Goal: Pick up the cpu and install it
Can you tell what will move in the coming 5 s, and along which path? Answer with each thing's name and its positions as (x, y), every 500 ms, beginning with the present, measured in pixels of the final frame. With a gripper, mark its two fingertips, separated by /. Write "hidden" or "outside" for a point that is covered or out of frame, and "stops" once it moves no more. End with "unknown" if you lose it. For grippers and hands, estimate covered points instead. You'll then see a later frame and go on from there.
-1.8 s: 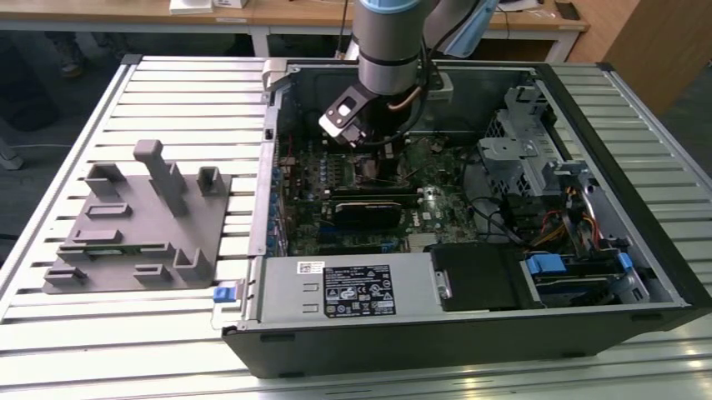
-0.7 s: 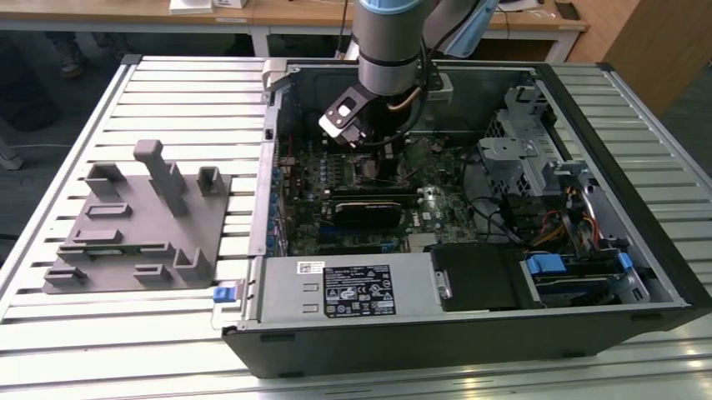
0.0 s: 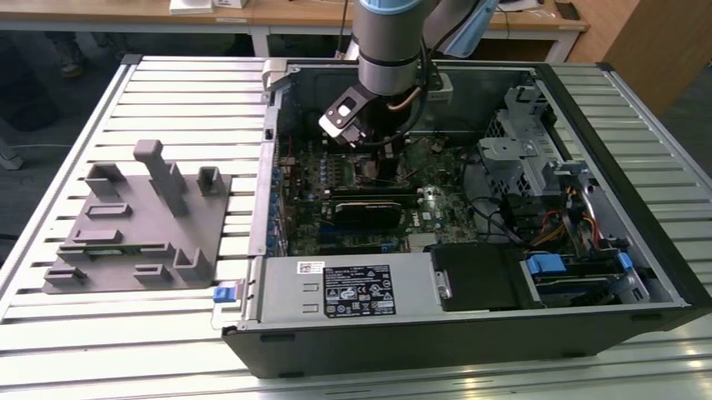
gripper: (382, 187)/(378, 165) (382, 185)/(378, 163) (382, 185)/(378, 162) (382, 188)/(379, 165) (382, 188)/(379, 165) (382, 186)/(379, 164) (382, 185)/(379, 163) (383, 183)/(379, 161) (382, 177)/(380, 165) (381, 172)/(381, 168) (381, 170)/(381, 169)

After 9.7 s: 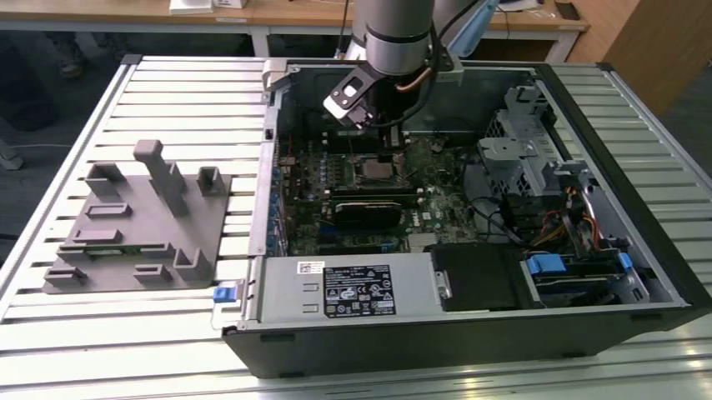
gripper: (385, 165)/(385, 165) (387, 165)/(387, 165) (387, 164)/(387, 164) (388, 161)/(388, 160) (388, 157)/(388, 157) (389, 156)/(388, 156) (389, 155)/(389, 155) (389, 155)/(389, 154) (389, 151)/(389, 151) (390, 146)/(390, 145) (391, 145)/(391, 145)

